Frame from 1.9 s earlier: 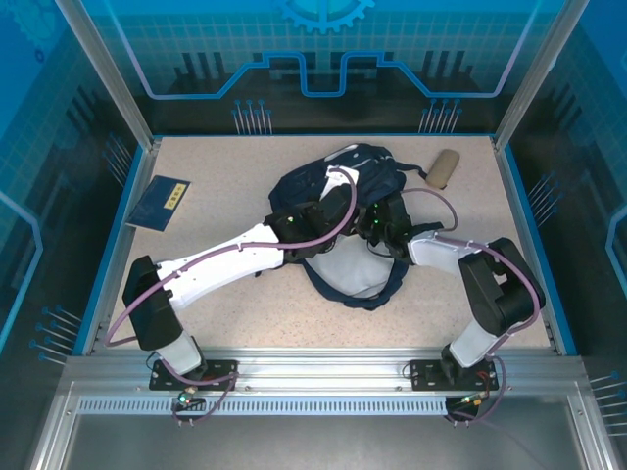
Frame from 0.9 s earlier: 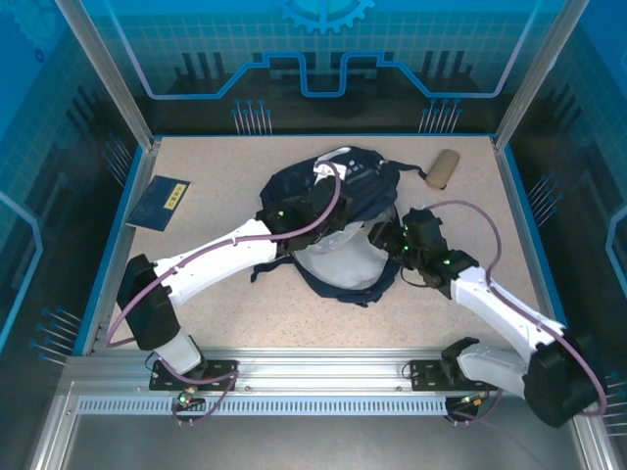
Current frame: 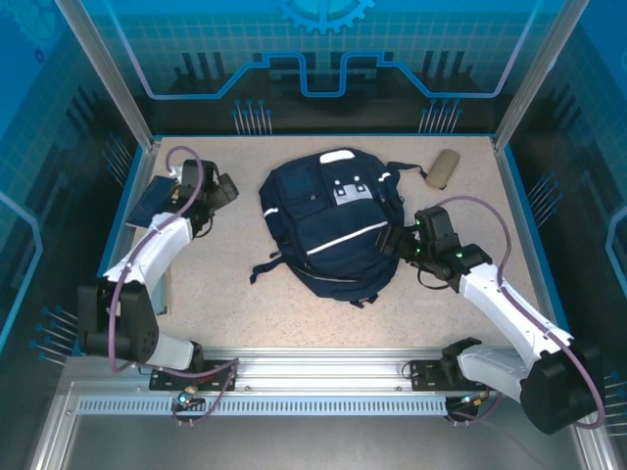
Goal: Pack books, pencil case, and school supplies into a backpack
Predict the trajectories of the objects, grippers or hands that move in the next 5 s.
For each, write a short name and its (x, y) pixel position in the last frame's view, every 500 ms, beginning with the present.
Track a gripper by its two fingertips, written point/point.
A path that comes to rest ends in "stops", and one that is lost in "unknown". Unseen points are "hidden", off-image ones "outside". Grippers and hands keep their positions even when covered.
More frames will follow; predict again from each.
blue book with yellow label: (158, 204) (158, 204) (158, 204) (167, 204) (204, 223) (234, 257) (234, 257) (234, 269) (234, 280) (236, 288) (236, 288)
left gripper: (227, 176)/(236, 194) (194, 183)/(206, 198) (177, 181)/(189, 193) (194, 182)/(206, 193) (237, 198)/(247, 209) (264, 241)/(274, 255) (239, 218)/(249, 234) (238, 235)/(247, 249) (236, 248)/(244, 262) (227, 254)/(232, 273) (229, 268)/(209, 303)
right gripper: (382, 230)/(378, 248) (375, 222)/(370, 241) (374, 221)/(369, 239) (375, 219)/(370, 237) (376, 218)/(371, 236) (374, 218)/(369, 237) (339, 231)/(338, 250) (312, 236)/(312, 255) (285, 245)/(287, 264) (261, 266)/(265, 285) (258, 274)/(262, 292)

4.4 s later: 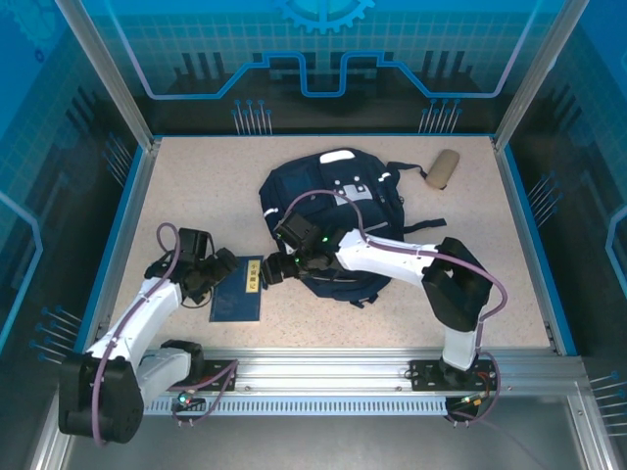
blue book with yellow label: (236, 288) (236, 288) (244, 287) (249, 286) (249, 286) (249, 284) (258, 276) (271, 264) (273, 258) (277, 253) (270, 238)
left gripper: (226, 251)/(237, 266) (228, 265)/(213, 297) (237, 277)/(215, 310) (243, 281)/(224, 311) (243, 281)/(224, 311) (244, 280)/(225, 310) (247, 276)/(225, 309) (255, 268)/(231, 302) (263, 264)/(243, 290) (262, 261)/(251, 277) (255, 239)/(251, 246)
right gripper: (262, 264)/(265, 284) (259, 272)/(263, 290) (260, 276)/(265, 293) (261, 276)/(266, 294) (260, 273)/(265, 294) (260, 273)/(265, 289) (269, 270)/(272, 280) (283, 261)/(285, 269) (288, 256)/(290, 263) (297, 254)/(299, 260) (299, 235)/(318, 252)

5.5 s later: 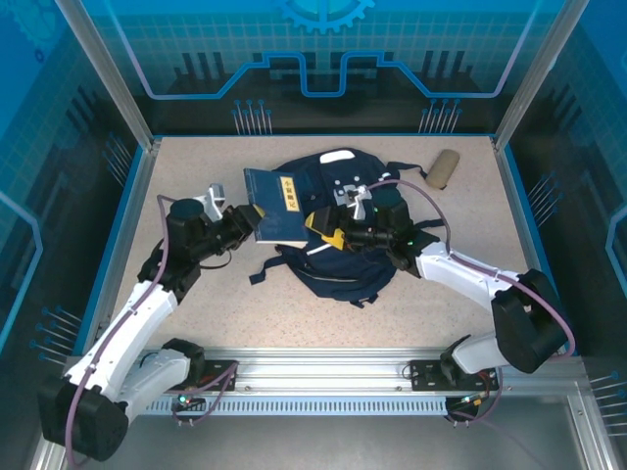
blue book with yellow label: (276, 207) (290, 178) (297, 163) (296, 163) (300, 180) (354, 194) (420, 206) (422, 215) (420, 222) (419, 220) (418, 217)
left gripper: (262, 211)/(259, 217) (277, 185)/(275, 193) (286, 174)/(284, 182) (287, 171)/(284, 179) (286, 174)/(280, 195) (309, 197)/(304, 219) (338, 225)/(335, 244) (354, 245)/(347, 262) (362, 263)/(351, 277) (359, 246)/(353, 256) (356, 228)/(355, 235)
right gripper: (307, 221)/(324, 240) (318, 193)/(322, 219) (314, 178)/(311, 205) (312, 178)/(311, 199) (316, 188)/(319, 201) (365, 203)/(368, 212) (425, 218)/(428, 224) (428, 225)/(431, 231) stops

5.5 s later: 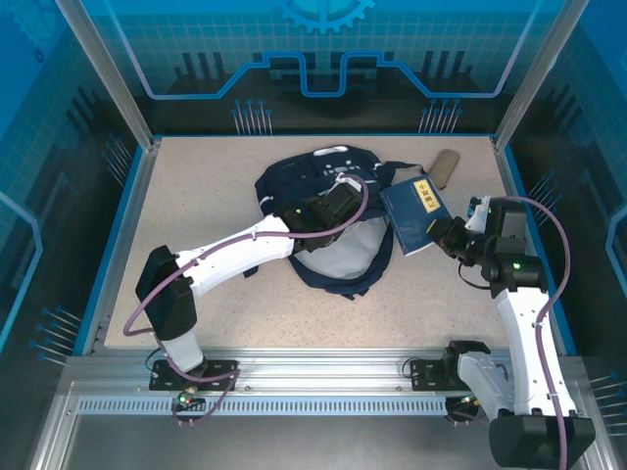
blue book with yellow label: (417, 214) (413, 222) (381, 229) hidden hidden hidden hidden hidden hidden hidden hidden
left gripper: (354, 211)/(357, 213) (354, 209)/(357, 212) (350, 207)/(353, 210) (347, 205)/(350, 208) (347, 205)/(350, 208) (345, 205)/(348, 208) (342, 211)/(343, 222) (339, 217)/(336, 240) (295, 255)/(294, 275) (298, 257)/(295, 275) (308, 255)/(303, 270)
right gripper: (428, 229)/(431, 235) (424, 233)/(427, 239) (390, 233)/(393, 239) (362, 228)/(364, 235) (346, 223)/(348, 230) (357, 224)/(354, 239) (373, 228)/(368, 244) (386, 228)/(380, 246) (363, 220)/(359, 240) (352, 221)/(348, 241) (350, 226)/(346, 246)

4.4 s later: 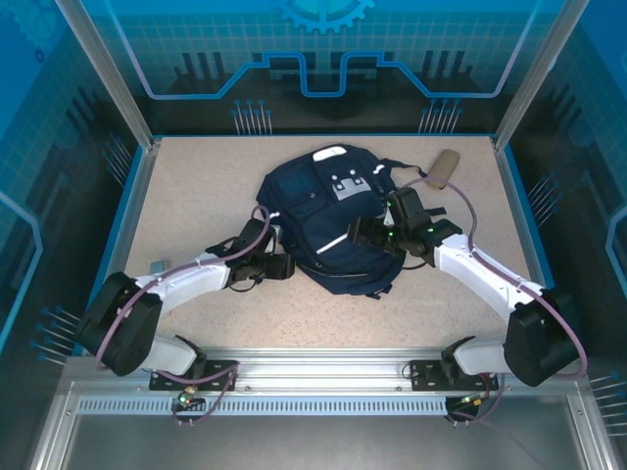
navy backpack: (333, 217) (333, 217) (333, 217) (333, 217) (331, 219) (329, 221) (326, 222) (322, 223) (318, 224) (314, 224) (310, 223)
left gripper: (295, 258)/(293, 276) (309, 254)/(304, 269) (306, 258)/(301, 271) (299, 263)/(296, 270) (298, 265)/(295, 271) (297, 267)/(294, 272) (296, 269)/(294, 274) (295, 273)/(293, 278) (294, 277)/(292, 282) (304, 274)/(302, 286) (316, 269)/(315, 290)
right gripper: (353, 220)/(349, 240) (351, 225)/(347, 245) (346, 229)/(343, 249) (344, 232)/(341, 252) (343, 234)/(340, 253) (342, 236)/(339, 254) (340, 238)/(337, 255) (336, 239)/(333, 256) (332, 241)/(329, 256) (331, 235)/(328, 251) (331, 228)/(327, 245)

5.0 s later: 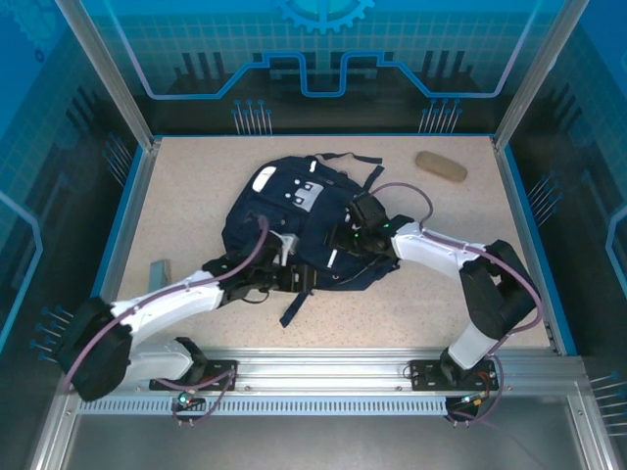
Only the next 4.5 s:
left gripper: (316, 269)/(315, 290) (286, 257)/(284, 275) (280, 258)/(274, 275) (278, 260)/(273, 276) (276, 263)/(272, 275) (275, 267)/(273, 272) (274, 261)/(271, 269) (268, 249)/(264, 264) (273, 248)/(264, 269) (286, 254)/(268, 281)
right gripper: (331, 228)/(327, 245) (317, 256)/(319, 275) (298, 286)/(305, 302) (294, 287)/(300, 300) (292, 284)/(297, 292) (297, 282)/(301, 287) (308, 280)/(312, 285) (320, 279)/(324, 285) (320, 279)/(324, 285) (314, 278)/(318, 284)

